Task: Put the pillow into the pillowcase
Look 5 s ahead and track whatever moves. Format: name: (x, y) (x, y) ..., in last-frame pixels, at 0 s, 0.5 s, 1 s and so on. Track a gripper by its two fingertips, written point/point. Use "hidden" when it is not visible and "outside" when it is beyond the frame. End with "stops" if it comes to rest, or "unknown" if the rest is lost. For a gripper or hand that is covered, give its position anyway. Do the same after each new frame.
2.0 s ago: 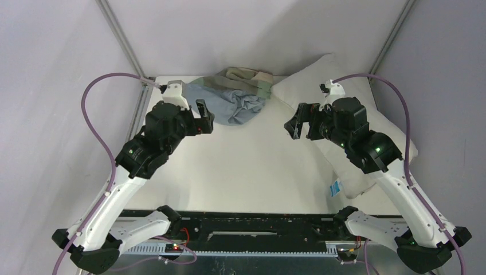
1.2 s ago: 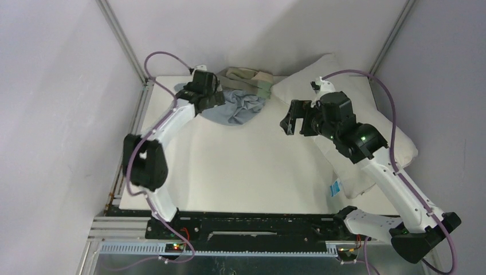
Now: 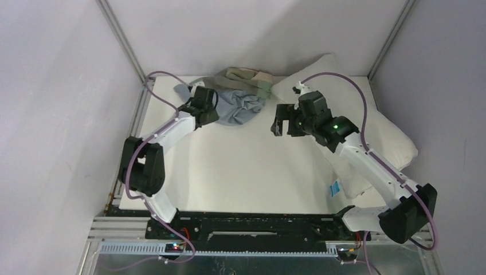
blue and green pillowcase: (229, 95) (229, 95) (229, 96) (227, 98) (226, 100) (226, 100) (216, 116) (203, 133) (205, 137) (242, 128) (221, 156)
robot's left gripper: (209, 119)/(215, 117) (218, 110)/(233, 105) (225, 121)/(225, 121) (224, 125)/(224, 125) (220, 124)/(232, 121) (221, 130)/(224, 128) (212, 136)/(212, 136) (191, 158)/(191, 158) (181, 161)/(181, 161) (164, 130)/(164, 130) (169, 118)/(169, 118)
robot's right gripper: (272, 129)/(294, 128) (273, 131)/(295, 130) (273, 133)/(295, 131) (263, 136)/(284, 134) (259, 141)/(280, 138) (258, 142)/(279, 139) (258, 143)/(278, 139) (237, 149)/(256, 143) (247, 132)/(247, 132) (268, 95)/(268, 95) (275, 127)/(293, 122)

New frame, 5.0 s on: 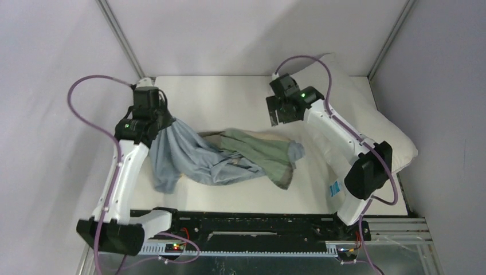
blue and green pillowcase: (221, 157) (218, 156) (210, 152) (217, 148) (222, 146) (221, 146) (220, 145) (218, 143) (218, 141) (221, 143) (223, 144)
robot's left gripper: (167, 117)/(167, 117) (174, 115)/(174, 115) (175, 102)/(175, 102) (176, 117)/(185, 114) (204, 136)/(220, 135) (231, 124)/(246, 124) (244, 125)/(258, 126) (248, 126)/(248, 126) (216, 73)/(216, 73) (222, 106)/(236, 104) (218, 133)/(233, 131)
robot's right gripper: (276, 122)/(295, 118) (262, 169)/(278, 160) (265, 166)/(265, 166) (276, 110)/(276, 110) (277, 107)/(294, 107) (284, 152)/(295, 151) (276, 163)/(289, 162) (282, 167)/(282, 167) (271, 183)/(271, 183) (266, 174)/(281, 170) (273, 130)/(291, 129)

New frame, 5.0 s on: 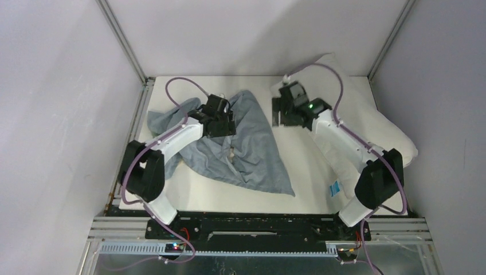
white pillow: (346, 125) (346, 128) (346, 135) (342, 145) (339, 154) (336, 149) (322, 136) (317, 134) (312, 142) (299, 131) (301, 137)
robot's left gripper: (219, 135)/(234, 133) (218, 139)/(233, 137) (220, 121)/(236, 118) (256, 131)/(265, 131) (230, 134)/(243, 132) (221, 131)/(236, 128) (223, 130)/(235, 128) (227, 126)/(227, 126) (221, 111)/(221, 111) (227, 122)/(227, 122) (219, 135)/(219, 135)
robot's right gripper: (276, 122)/(294, 121) (298, 85)/(318, 87) (305, 102)/(306, 102) (291, 123)/(297, 122) (261, 112)/(283, 104) (275, 121)/(276, 121) (272, 87)/(272, 87) (259, 98)/(259, 98) (248, 128)/(248, 128) (238, 104)/(238, 104) (230, 118)/(245, 115)

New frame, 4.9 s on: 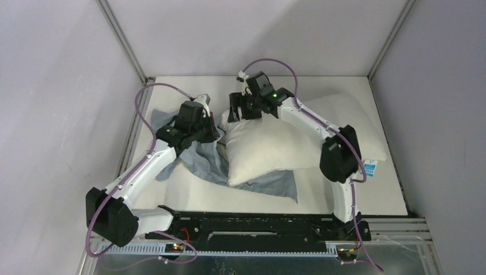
blue and green pillowcase: (221, 152) (220, 152) (219, 151) (213, 152) (209, 151) (209, 149) (209, 152) (211, 165) (210, 167) (211, 165) (208, 159)
white pillow: (301, 137) (301, 138) (301, 139) (295, 131) (290, 125) (289, 126) (287, 129) (284, 137) (283, 138) (285, 137) (288, 132)
robot's left gripper: (219, 135)/(219, 135) (216, 134)/(216, 134) (217, 136)/(217, 136) (217, 147)/(217, 147) (219, 134)/(219, 134) (220, 125)/(220, 125) (218, 142)/(218, 142) (206, 136)/(216, 131) (198, 137)/(209, 134) (200, 114)/(200, 114) (227, 104)/(227, 104)
robot's right gripper: (230, 121)/(244, 118) (238, 156)/(255, 142) (246, 150)/(247, 150) (239, 133)/(239, 133) (235, 146)/(235, 146) (224, 135)/(242, 128) (226, 117)/(242, 109) (238, 134)/(238, 134) (237, 133)/(237, 133) (239, 131)/(239, 131) (237, 123)/(237, 123)

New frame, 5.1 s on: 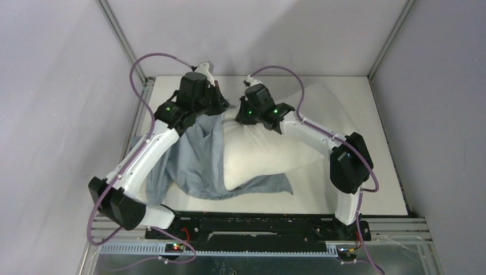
blue and green pillowcase: (207, 158) (208, 149) (211, 145) (210, 139) (210, 134) (210, 132) (210, 130) (209, 132) (210, 132) (209, 131) (207, 135)
robot's left gripper: (229, 104)/(229, 104) (237, 115)/(237, 115) (242, 102)/(242, 102) (241, 98)/(248, 96) (214, 136)/(224, 134) (210, 141)/(214, 140) (222, 136)/(222, 136) (228, 137)/(228, 137) (216, 150)/(233, 150) (220, 151)/(221, 151) (233, 110)/(233, 110)
robot's right gripper: (239, 119)/(239, 119) (239, 107)/(248, 109) (244, 117)/(264, 111) (246, 128)/(246, 128) (240, 123)/(240, 123) (239, 122)/(239, 122) (240, 121)/(240, 121) (241, 121)/(242, 121) (242, 127)/(261, 124) (261, 147)/(278, 141) (263, 130)/(263, 130)

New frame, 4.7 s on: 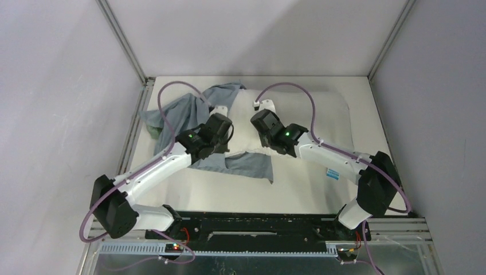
blue and green pillowcase: (209, 131) (206, 138) (204, 144) (203, 142) (202, 140) (200, 139) (197, 140) (200, 133) (205, 115) stops
white pillow: (289, 125) (285, 134) (281, 141) (281, 143) (280, 144) (281, 156) (282, 170) (280, 164) (270, 149) (263, 152) (259, 152)
robot's left gripper: (223, 144)/(223, 144) (224, 111)/(230, 111) (200, 153)/(215, 154) (201, 150)/(208, 150) (209, 137)/(209, 137) (223, 107)/(223, 107) (231, 108)/(231, 108) (234, 104)/(234, 104) (244, 77)/(244, 77) (226, 100)/(243, 101) (193, 119)/(208, 115)
robot's right gripper: (267, 136)/(267, 136) (264, 129)/(264, 129) (261, 133)/(261, 133) (260, 133)/(260, 133) (258, 133)/(258, 133) (246, 130)/(246, 130) (229, 118)/(249, 107) (242, 163)/(259, 146) (263, 126)/(263, 126) stops

